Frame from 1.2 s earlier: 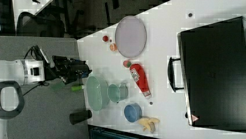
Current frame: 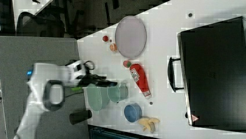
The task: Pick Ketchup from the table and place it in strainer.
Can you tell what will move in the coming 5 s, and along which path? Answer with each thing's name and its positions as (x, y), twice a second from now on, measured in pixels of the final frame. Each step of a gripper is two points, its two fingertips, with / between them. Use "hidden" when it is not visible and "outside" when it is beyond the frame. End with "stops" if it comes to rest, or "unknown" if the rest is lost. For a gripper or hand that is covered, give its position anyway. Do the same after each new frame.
red ketchup bottle: (140, 79) (140, 79) (140, 79) (140, 77) (130, 77) (110, 79) (91, 80) (86, 83) (91, 87) (96, 91) (97, 93)
robot gripper: (117, 83)/(106, 78) (128, 77)/(121, 74) (138, 74)/(132, 72) (144, 77)/(139, 76) (138, 80)/(133, 79) (119, 82)/(115, 81) (100, 84)/(96, 83) (93, 88)/(89, 86) (94, 92)/(90, 90) (94, 96)/(91, 94) (94, 92)/(89, 93)

